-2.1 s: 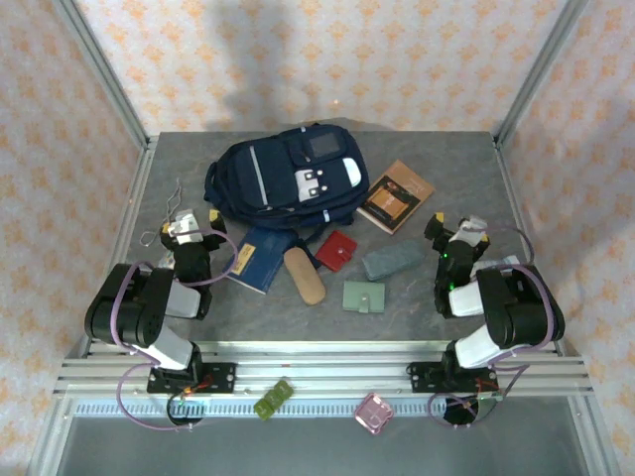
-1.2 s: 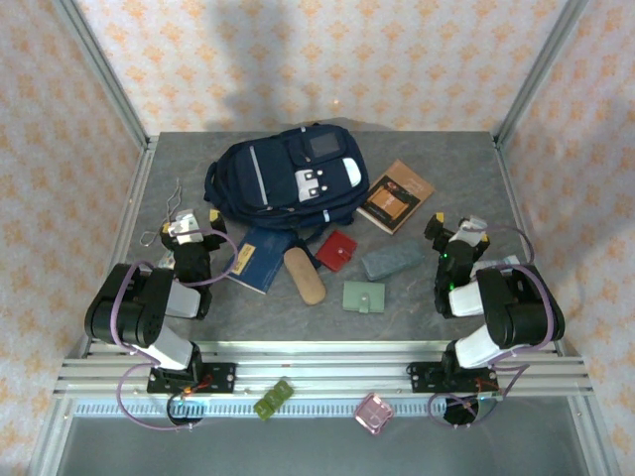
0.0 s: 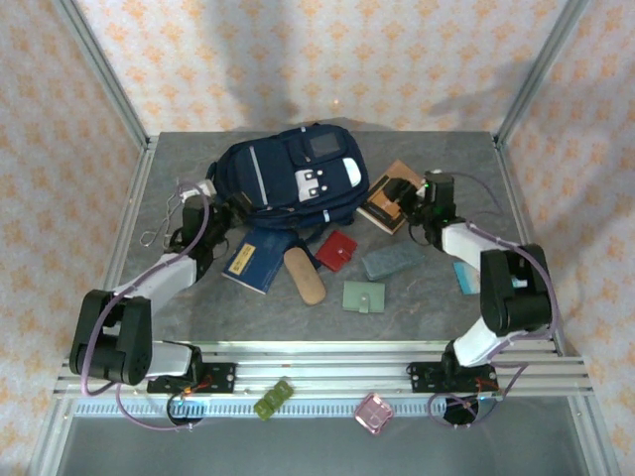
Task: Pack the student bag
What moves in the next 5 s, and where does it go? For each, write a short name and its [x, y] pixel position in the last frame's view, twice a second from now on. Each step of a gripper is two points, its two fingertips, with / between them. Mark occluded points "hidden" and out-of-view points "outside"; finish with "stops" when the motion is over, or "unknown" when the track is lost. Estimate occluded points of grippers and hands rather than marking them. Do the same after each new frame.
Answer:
navy blue backpack: [287, 178] [287, 178] [288, 175] [297, 169] stops
left gripper: [241, 193]/[252, 207] [264, 212]/[271, 224] [279, 214]/[285, 226] [300, 210]/[305, 222] [306, 204]/[310, 215] [313, 198]/[316, 207] [305, 205]/[309, 215] [308, 207]/[312, 217] [319, 200]/[323, 211] [312, 200]/[315, 210] [309, 200]/[312, 211]
right gripper: [386, 181]/[385, 194] [337, 201]/[349, 217] [342, 192]/[347, 199] [352, 166]/[355, 172] [352, 161]/[355, 167] stops

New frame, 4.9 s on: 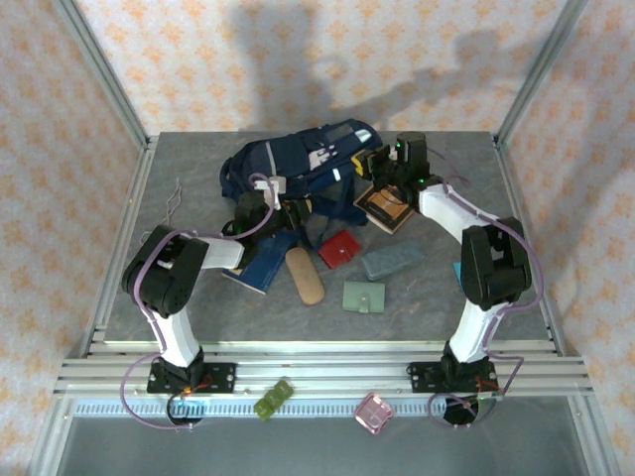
left gripper: [309, 200]/[312, 211] [313, 199]/[315, 210] [315, 197]/[317, 208] [316, 192]/[320, 203] [316, 192]/[319, 203] [309, 194]/[311, 205] [310, 197]/[312, 208] [310, 194]/[312, 205] [309, 189]/[312, 200] [307, 188]/[310, 199] [300, 195]/[302, 204]

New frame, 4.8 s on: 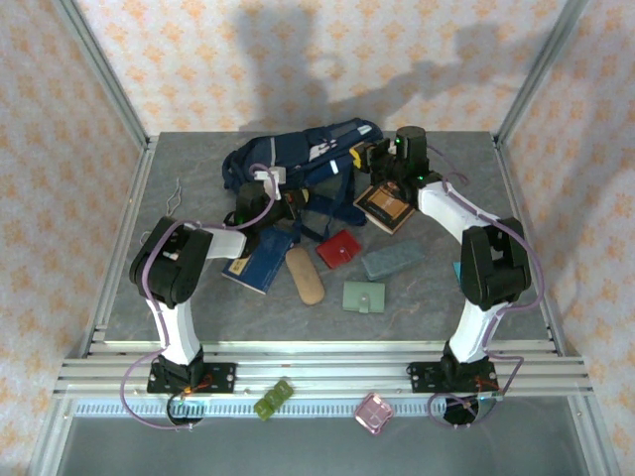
navy blue backpack: [300, 160] [312, 168] [324, 175] [336, 178] [340, 179] [341, 179] [340, 178] [338, 176] [336, 174] [346, 180] [347, 180]
brown and black book: [395, 196] [400, 196] [408, 195] [419, 191] [423, 188] [424, 187] [425, 186] [427, 184] stops
left gripper: [306, 190]/[308, 200] [291, 201]/[293, 209] [284, 210]/[286, 216] [305, 211]/[307, 217] [314, 215]/[316, 221] [319, 218]/[321, 224] [294, 207]/[296, 213] [276, 200]/[278, 206] [287, 206]/[291, 213] stops
right gripper: [350, 149]/[353, 155] [366, 163]/[369, 169] [383, 175]/[387, 184] [394, 187]/[402, 214] [355, 210]/[364, 232] [339, 208]/[343, 214] [338, 198]/[342, 204] [336, 187]/[340, 193] [336, 183]/[340, 189] [354, 209]/[358, 215] [354, 210]/[358, 215]

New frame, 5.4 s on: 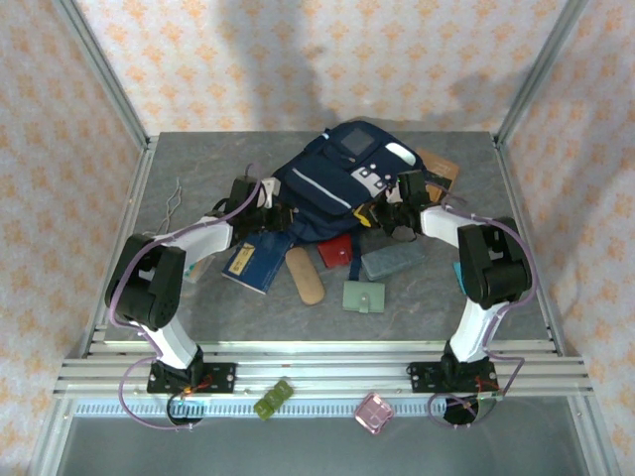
left gripper: [294, 207]/[296, 215] [296, 205]/[297, 218] [305, 195]/[305, 210] [301, 212]/[301, 225] [299, 214]/[299, 225] [297, 214]/[297, 224] [297, 216]/[297, 226] [298, 219]/[298, 229] [302, 219]/[302, 231] [310, 219]/[310, 232] [307, 217]/[308, 227]

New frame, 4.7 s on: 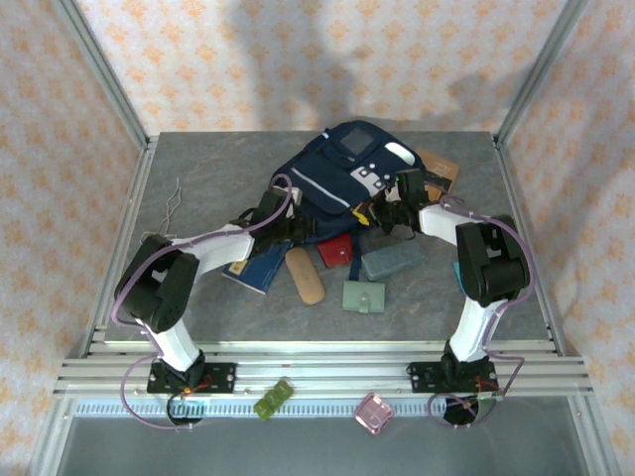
left gripper: [315, 219]/[315, 233] [303, 215]/[304, 223] [293, 207]/[294, 217] [304, 203]/[305, 215] [293, 200]/[295, 209] [300, 199]/[301, 211] [299, 201]/[301, 211] [288, 197]/[290, 208] [296, 204]/[297, 215] stops
right gripper: [353, 210]/[356, 215] [353, 210]/[356, 215] [349, 195]/[352, 200] [350, 183]/[353, 188] [351, 189]/[354, 194] [352, 191]/[355, 196] [352, 192]/[355, 197] [352, 192]/[355, 197] [354, 200]/[357, 205] stops

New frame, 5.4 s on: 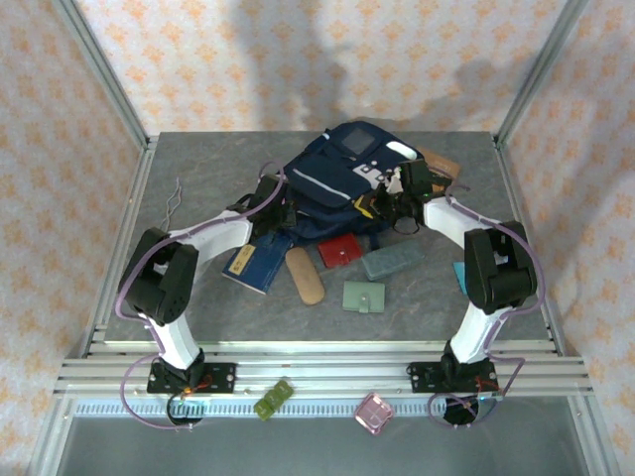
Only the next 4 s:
navy blue backpack: [351, 180] [344, 181] [336, 179] [338, 182] [339, 183] [340, 183] stops
left gripper: [294, 205]/[296, 212] [282, 204]/[284, 210] [278, 202]/[280, 208] [299, 211]/[300, 223] [296, 213]/[298, 226] [297, 210]/[298, 223] [308, 206]/[308, 220] [305, 212]/[305, 225] [303, 217]/[303, 229]
right gripper: [355, 203]/[358, 208] [351, 199]/[354, 204] [347, 178]/[350, 183] [371, 194]/[387, 210] [349, 211]/[358, 224] [337, 221]/[342, 229] [347, 221]/[351, 228] stops

